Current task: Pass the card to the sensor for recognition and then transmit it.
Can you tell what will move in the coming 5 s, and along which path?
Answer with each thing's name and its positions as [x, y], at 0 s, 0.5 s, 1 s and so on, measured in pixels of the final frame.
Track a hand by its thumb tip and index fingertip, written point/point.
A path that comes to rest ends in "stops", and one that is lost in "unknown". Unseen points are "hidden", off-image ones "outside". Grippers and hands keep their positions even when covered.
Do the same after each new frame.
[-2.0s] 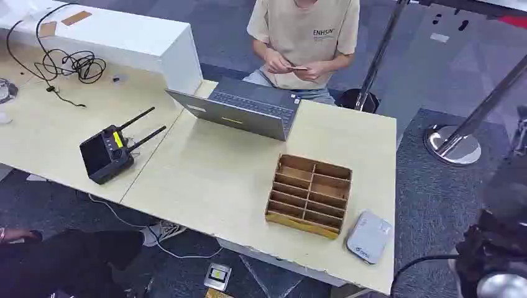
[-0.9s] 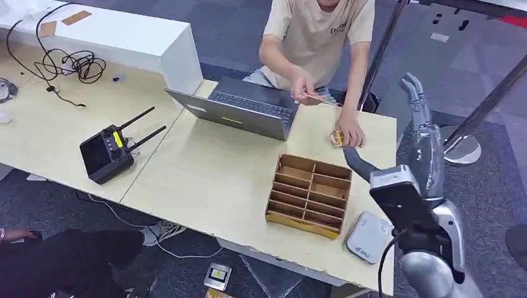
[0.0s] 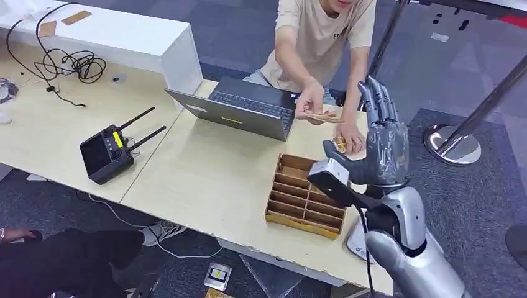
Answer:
gold card: [324, 118] [322, 131] [323, 138] [324, 144] [344, 153] [394, 162] [396, 183] [391, 206] [385, 220] [382, 228] [384, 231]
gold card: [343, 144] [343, 144] [343, 144] [343, 144] [343, 143] [326, 118] [289, 86] hidden hidden hidden hidden
robot hand: [327, 144]/[361, 85] [324, 146]/[340, 105] [325, 144]/[326, 127] [326, 145]/[324, 135] [352, 152]/[350, 142] [403, 162]/[405, 152] [406, 180]/[406, 171] [399, 204]/[400, 194] [392, 217]/[394, 209] [389, 223]/[391, 215] [390, 226]/[393, 218]
seated person's left hand (as seen in image): [318, 112]/[304, 116] [316, 123]/[303, 126] [316, 133]/[307, 139] [334, 107]/[331, 116] [281, 55]/[277, 65] [284, 76]/[281, 83] [285, 79]/[282, 88] [275, 82]/[272, 88] stops
seated person's right hand (as seen in image): [340, 138]/[349, 151] [340, 138]/[349, 151] [340, 138]/[348, 151] [340, 138]/[348, 151] [339, 137]/[348, 149] [325, 114]/[331, 134] [291, 82]/[294, 93] [283, 82]/[282, 89] [292, 88]/[291, 94] stops

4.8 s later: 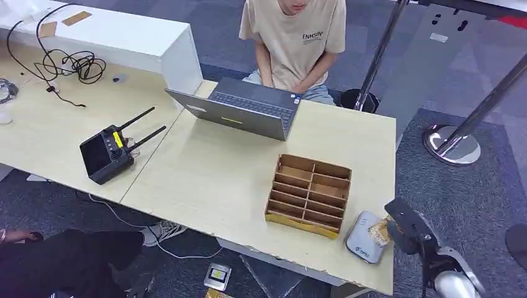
gold card: [385, 231] [384, 232] [383, 231] [383, 219] [402, 173] [400, 118] hidden hidden hidden hidden hidden
robot hand: [390, 226]/[393, 218] [390, 227]/[393, 219] [389, 227]/[392, 219] [388, 217]/[393, 209] [408, 172]/[411, 162] [407, 117]/[408, 105] [380, 102]/[379, 88] [349, 97]/[346, 82] [325, 94]/[319, 79] [327, 101]/[321, 85] [324, 101]/[334, 55]
seated person's right hand (as seen in image): [292, 89]/[291, 95] [292, 89]/[291, 95] [292, 89]/[291, 95] [292, 89]/[291, 95] [290, 88]/[291, 94] [313, 83]/[309, 93] [317, 84]/[308, 93] [315, 86]/[303, 94] [315, 88]/[300, 95] [320, 92]/[317, 103] [330, 94]/[330, 103]
operator's hand: outside outside outside outside outside outside outside outside [61, 219]/[61, 233] [48, 215]/[53, 235] outside

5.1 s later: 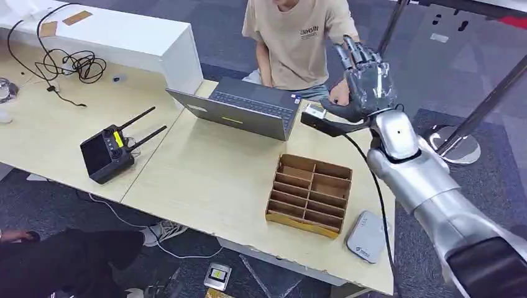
gold card: hidden [320, 117] [320, 117] [320, 117] [320, 117] [320, 116] [319, 115] [319, 113] [315, 107] [318, 123] [322, 165]
gold card: hidden hidden [286, 85] [286, 83] [289, 81] [302, 83] [321, 87] [340, 92] [352, 99] [354, 120] [349, 148]
robot hand: [323, 101]/[338, 47] [355, 114]/[379, 55] [362, 141]/[399, 79] [347, 166]/[394, 109] [335, 179]/[379, 126] [333, 182]/[365, 139] [335, 181]/[354, 154] [337, 180]/[344, 169] [338, 181]/[341, 174] stops
seated person's left hand (as seen in image): [272, 86]/[268, 90] [272, 86]/[269, 90] [278, 84]/[275, 89] [281, 80]/[278, 86] [283, 77]/[279, 83] [294, 84]/[289, 91] [308, 96]/[302, 104] [322, 109]/[316, 118] [323, 105]/[318, 112] [321, 118]/[319, 125] [320, 154]/[320, 162]
seated person's right hand (as seen in image): [333, 94]/[332, 103] [324, 88]/[325, 96] [302, 83]/[301, 89] [289, 79]/[283, 84] [293, 77]/[286, 82] [307, 79]/[299, 84] [324, 84]/[315, 89] [341, 88]/[331, 93] [350, 95]/[345, 107] [351, 116]/[353, 130] [346, 142]/[355, 156]

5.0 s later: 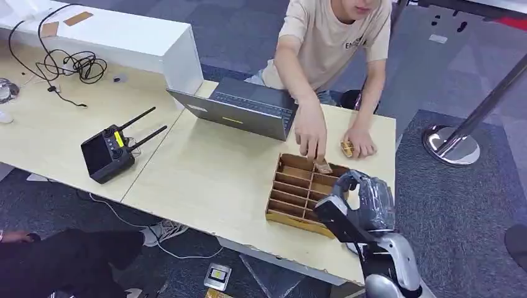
gold card: [322, 165] [319, 193] [322, 202] [323, 203] [326, 203] [327, 201] [329, 199] stops
robot hand: [338, 185]/[341, 178] [332, 201]/[346, 162] [331, 203]/[341, 171] [332, 202]/[339, 184] [331, 203]/[338, 183] [331, 206]/[339, 178] [330, 209]/[339, 174] [329, 213]/[339, 170] [329, 213]/[341, 175] [329, 212]/[338, 184] [331, 207]/[336, 187]
seated person's left hand (as seen in image): [320, 154]/[320, 162] [314, 184]/[318, 193] [316, 194]/[314, 202] [319, 196]/[316, 203] [332, 168]/[325, 178] [334, 160]/[329, 170] [334, 160]/[331, 169] [333, 160]/[333, 168] [334, 163]/[328, 184] [332, 166]/[323, 196] [328, 168]/[320, 195]

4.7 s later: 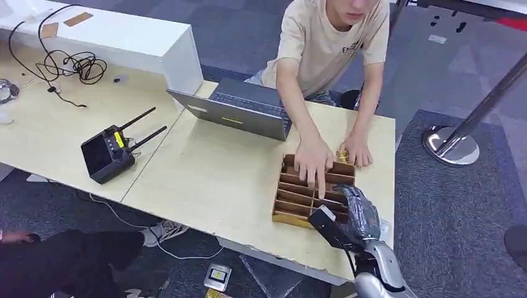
gold card: [332, 203] [332, 196] [332, 190] [335, 175] [348, 130] [345, 88] [342, 57] [341, 72] [340, 87] [338, 97] hidden
gold card: [344, 156] [344, 156] [344, 156] [344, 156] [345, 152] [342, 147] [339, 143] stops
white handheld controller: hidden hidden hidden hidden hidden hidden [48, 225] [47, 227] [46, 230] [17, 229] hidden
robot hand: [329, 212]/[335, 189] [332, 204]/[336, 186] [334, 196]/[337, 183] [339, 181]/[341, 171] [355, 136]/[357, 126] [350, 93]/[352, 82] [346, 62]/[348, 49] [344, 78]/[344, 64] [342, 94]/[341, 78] [338, 104]/[338, 72] [321, 82]/[350, 21]
seated person's left hand (as seen in image): [330, 166]/[322, 198] [327, 169]/[319, 193] [324, 172]/[316, 189] [324, 166]/[316, 177] [333, 123]/[329, 137] [289, 94]/[285, 104] [252, 71]/[249, 78] [251, 74]/[247, 80] [249, 77]/[245, 82] stops
seated person's right hand (as seen in image): [341, 151]/[351, 165] [341, 151]/[350, 165] [340, 151]/[350, 165] [340, 150]/[350, 165] [340, 149]/[350, 161] [330, 139]/[339, 155] [322, 128]/[329, 147] [326, 112]/[327, 126] [329, 97]/[325, 106] [330, 95]/[325, 104] [320, 101]/[307, 111]
operator's hand: outside outside outside outside outside outside [61, 212]/[61, 225] [59, 212]/[59, 228] [57, 212]/[58, 231] [22, 210]/[32, 231] outside

